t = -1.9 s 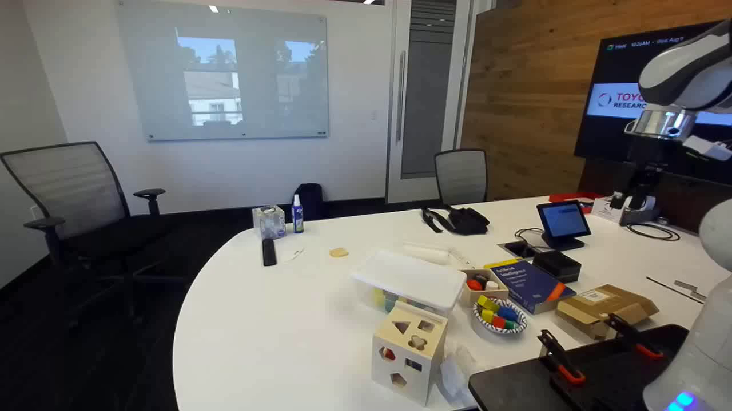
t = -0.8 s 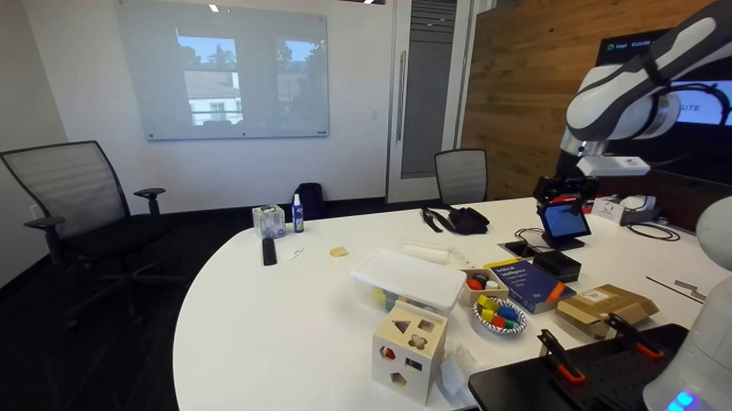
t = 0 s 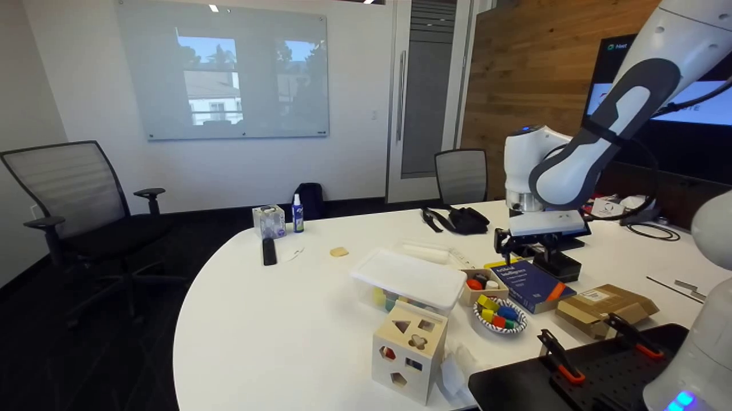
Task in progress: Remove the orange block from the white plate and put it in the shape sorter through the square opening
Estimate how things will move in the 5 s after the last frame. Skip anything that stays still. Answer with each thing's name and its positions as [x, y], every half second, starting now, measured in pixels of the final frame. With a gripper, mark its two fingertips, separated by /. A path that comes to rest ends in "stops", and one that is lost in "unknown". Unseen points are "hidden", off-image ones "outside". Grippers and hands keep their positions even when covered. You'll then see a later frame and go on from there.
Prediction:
orange block: [499, 322] [499, 322] [499, 322] [499, 322] [499, 322] [499, 322] [497, 320] [497, 318] [497, 316] [490, 313] [484, 311]
gripper: [544, 260]/[508, 264] [544, 288]/[507, 291] [537, 296]/[502, 299] [521, 307]/[489, 309] [513, 317]/[481, 319] [509, 319]/[478, 320] [507, 323]/[483, 324] [505, 324]/[494, 325] [506, 322]/[494, 323] [497, 308]/[485, 308] [487, 308]/[476, 310]

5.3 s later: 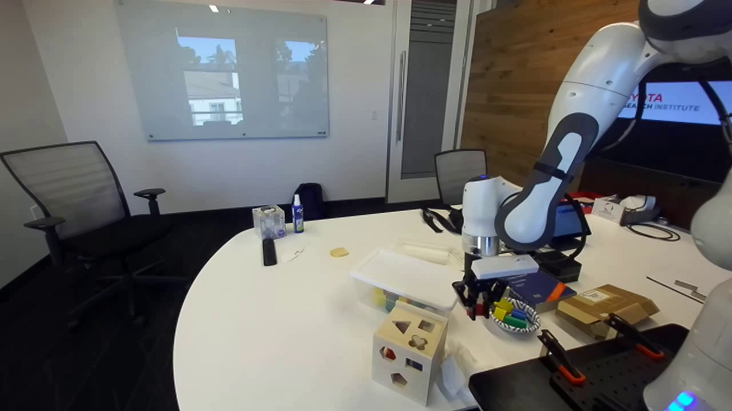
orange block: [479, 309] [465, 297] [451, 284] [452, 279] [456, 282] [444, 292] [440, 302] [436, 309] [431, 314] [426, 319] [424, 320]
gripper: [483, 316]/[472, 317] [458, 296]/[448, 297] [452, 282]/[444, 284] [473, 279]/[466, 281] [469, 279]/[464, 283] [455, 289]/[451, 294] [451, 297]/[448, 302] [448, 301]/[446, 308] [440, 306]/[438, 312] [435, 312]/[432, 319] [435, 309]/[433, 317]

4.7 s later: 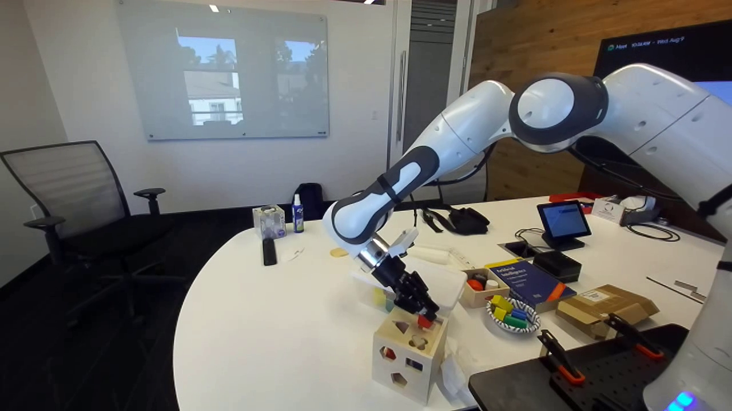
gripper: [434, 312]/[432, 319] [435, 309]/[433, 316] [434, 309]/[432, 316] [434, 311]/[431, 318] [435, 312]/[432, 320] [436, 313]/[433, 321] [437, 316]/[434, 324] [437, 317]/[435, 325] [440, 322]/[436, 330] [433, 312]/[425, 330] [413, 288]/[400, 305]

